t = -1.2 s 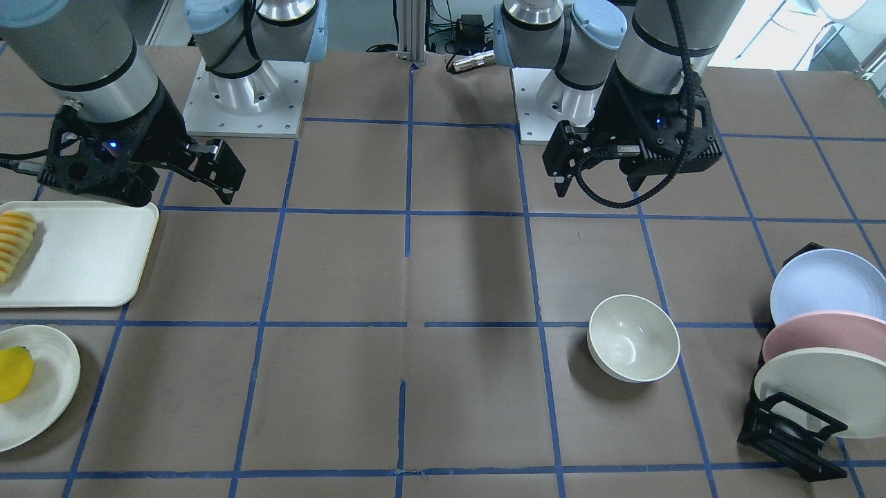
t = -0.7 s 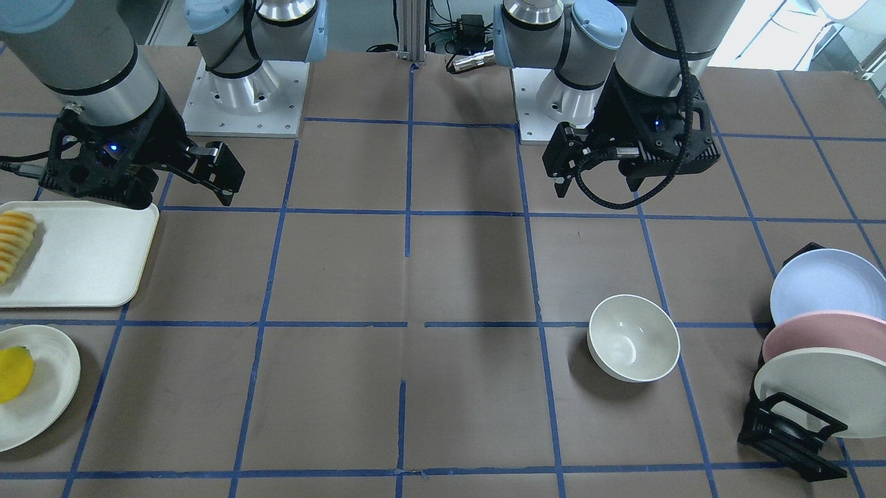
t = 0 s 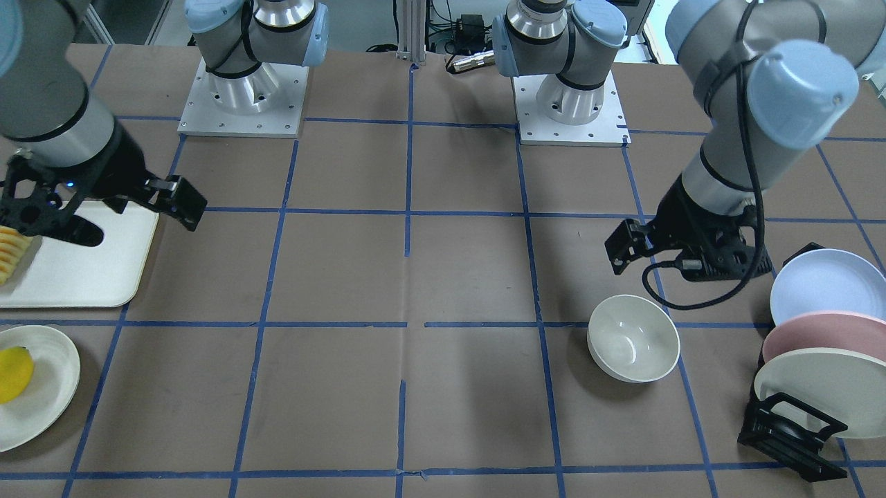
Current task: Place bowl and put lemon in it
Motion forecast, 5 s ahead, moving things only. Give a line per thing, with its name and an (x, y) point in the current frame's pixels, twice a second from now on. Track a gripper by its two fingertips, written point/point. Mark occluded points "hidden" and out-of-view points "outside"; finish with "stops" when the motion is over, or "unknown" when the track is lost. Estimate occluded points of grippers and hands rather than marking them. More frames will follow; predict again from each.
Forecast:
white bowl: (633, 338) (633, 338) (625, 338) (604, 339) (566, 336) (506, 327) (446, 318) (410, 313) stops
yellow lemon: (10, 373) (10, 373) (10, 373) (10, 373) (9, 373) (7, 371) (5, 369) (7, 364) (55, 349) (180, 326) (287, 320)
robot's left gripper: (679, 277)/(621, 280) (681, 329)/(632, 330) (675, 337)/(637, 336) (651, 344)/(651, 344) (587, 341)/(587, 341) (476, 332)/(476, 332) (455, 317)/(455, 317) (452, 311)/(443, 312) (501, 309)/(454, 306) (592, 250)/(530, 251) (626, 204)/(561, 208)
robot's right gripper: (184, 233)/(119, 217) (90, 282)/(26, 263) (20, 344)/outside (15, 379)/outside (14, 393)/outside (30, 394)/outside (24, 390)/outside outside (65, 367)/(21, 355) (229, 331)/(182, 325) (355, 305)/(312, 301)

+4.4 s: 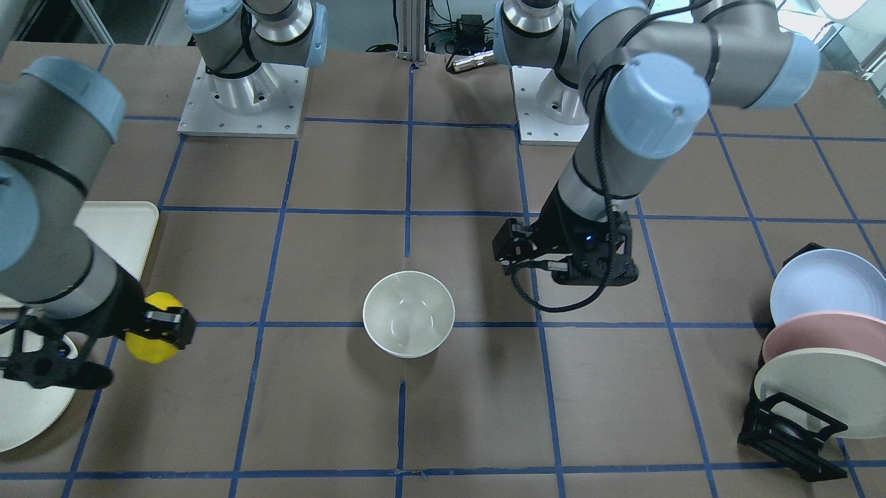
yellow lemon: (155, 328) (262, 322) (369, 315) (397, 318) (402, 320) stops
robot's left gripper: (569, 269)/(509, 268) (625, 208)/(560, 211) (626, 202)/(562, 206) (627, 206)/(562, 210) (630, 206)/(566, 210) stops
robot's right gripper: (188, 339)/(140, 332) (336, 308)/(292, 304) (404, 310)/(363, 305) (419, 321)/(381, 314) (425, 323)/(388, 316) (429, 327)/(393, 321) (427, 324)/(392, 317) (429, 324)/(384, 315) (416, 311)/(363, 301) (329, 282)/(268, 274) (247, 210)/(179, 203)

